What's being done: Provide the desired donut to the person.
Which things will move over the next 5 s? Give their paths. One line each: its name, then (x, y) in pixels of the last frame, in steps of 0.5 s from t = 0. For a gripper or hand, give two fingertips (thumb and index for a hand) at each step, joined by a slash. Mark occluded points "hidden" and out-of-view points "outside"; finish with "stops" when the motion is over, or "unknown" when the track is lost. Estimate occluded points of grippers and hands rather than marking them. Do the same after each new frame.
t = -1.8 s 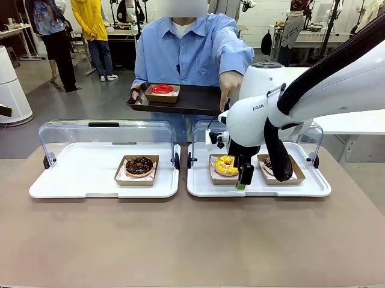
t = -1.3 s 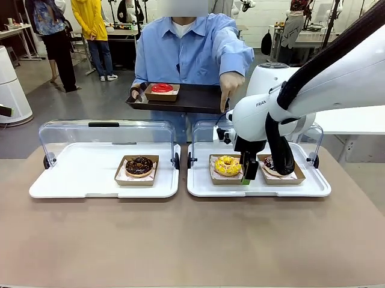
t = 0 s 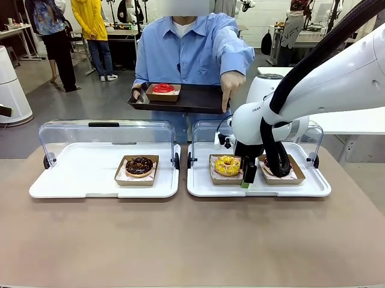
yellow donut in paper box: (226, 169) (226, 169) (226, 169) (227, 169) (224, 170) (220, 176) (219, 170) (220, 150) (226, 122) stops
red donut in paper box: (163, 92) (162, 93) (161, 93) (161, 93) (160, 94) (160, 94) (162, 94) (164, 94) (162, 95) (159, 102) (156, 106)
black serving tray: (179, 98) (179, 98) (177, 99) (176, 99) (176, 100) (175, 100) (177, 100) (180, 99) (180, 101) (180, 108) (179, 113)
hand on the left: (136, 98)/(141, 102) (135, 98)/(140, 102) (134, 99)/(139, 102) (133, 99)/(138, 103) (132, 100)/(137, 104) (132, 100)/(136, 104) (133, 100)/(138, 104) (135, 100)/(139, 103) (133, 99)/(137, 103) (131, 97)/(129, 105) (128, 98)/(125, 108)
hand on the right: (231, 99)/(224, 112) (229, 99)/(222, 112) (229, 99)/(221, 112) (228, 99)/(221, 112) (233, 83)/(225, 87) (229, 82)/(227, 87) (226, 89)/(227, 99) (227, 90)/(229, 100) (224, 89)/(230, 100) (226, 94)/(233, 105) (227, 97)/(234, 107)
robot's right gripper: (242, 170)/(243, 187) (242, 176)/(243, 189) (242, 181)/(243, 189) (242, 185)/(242, 187) (240, 185)/(240, 185) (236, 189)/(237, 189) (237, 187)/(237, 188) (244, 164)/(244, 165) (250, 134)/(250, 135) stops

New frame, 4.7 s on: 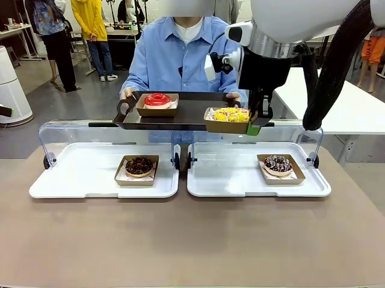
yellow donut in paper box: (228, 121) (228, 121) (226, 117) (221, 107) (215, 97) (209, 92) (204, 98) (207, 104) (209, 108) stops
hand on the left: (131, 96)/(126, 106) (128, 97)/(124, 108) (127, 96)/(124, 107) (126, 96)/(123, 107) (125, 95)/(122, 106) (125, 94)/(122, 105) (125, 93)/(122, 104) (125, 92)/(122, 103) (125, 93)/(122, 104) stops
robot's right gripper: (251, 134)/(251, 134) (251, 134)/(251, 134) (251, 134)/(251, 134) (251, 133)/(251, 134) (236, 109)/(236, 110) (227, 98)/(227, 98) (219, 104)/(219, 104) (222, 109)/(223, 112) (222, 105)/(223, 112) (222, 101)/(224, 111) (222, 100)/(225, 110)

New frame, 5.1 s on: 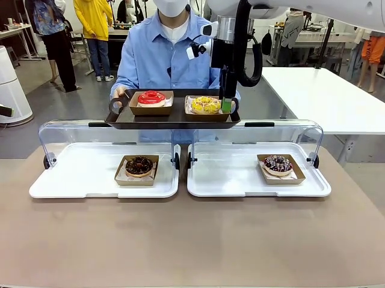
yellow donut in paper box: (208, 108) (205, 105) (212, 98) (229, 90) (254, 85) (272, 77) (280, 75) (297, 78) (309, 88) (318, 95) (320, 96)
red donut in paper box: (151, 102) (150, 100) (161, 95) (183, 91) (216, 88) (250, 84) (276, 83) (301, 88) (318, 98) (326, 106) (326, 107)
black serving tray: (173, 110) (172, 107) (183, 101) (203, 95) (231, 90) (259, 83) (278, 81) (300, 85) (315, 95) (323, 103) (324, 104)
hand on the left: (122, 94)/(120, 106) (122, 92)/(119, 103) (133, 91)/(131, 101) (154, 89)/(155, 98) (188, 88)/(193, 95) (231, 88)/(238, 94) (267, 91)/(275, 94) (303, 98)/(306, 101) (320, 106)/(322, 111) (331, 115)/(334, 121) (332, 117)/(336, 123)
hand on the right: (229, 95)/(232, 108) (223, 90)/(230, 104) (223, 86)/(231, 96) (229, 81)/(237, 87) (240, 75)/(248, 79) (247, 71)/(255, 74) (254, 70)/(260, 73) (272, 74)/(276, 78) (290, 81)/(291, 86) (299, 88)/(298, 93) (301, 89)/(299, 94)
robot's right gripper: (222, 100)/(225, 110) (230, 90)/(234, 102) (281, 79)/(291, 94) (298, 109)/(307, 125) (298, 111)/(306, 128) (298, 111)/(306, 127) (298, 111)/(306, 127) (298, 111)/(306, 127) (298, 111)/(306, 127) (313, 109)/(337, 118) (330, 93)/(344, 105)

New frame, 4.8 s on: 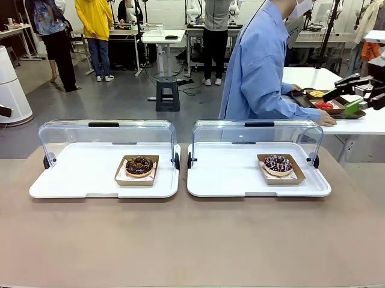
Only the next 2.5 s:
robot's right gripper: (325, 98)/(345, 109) (329, 96)/(342, 109) (332, 101)/(344, 114) stops

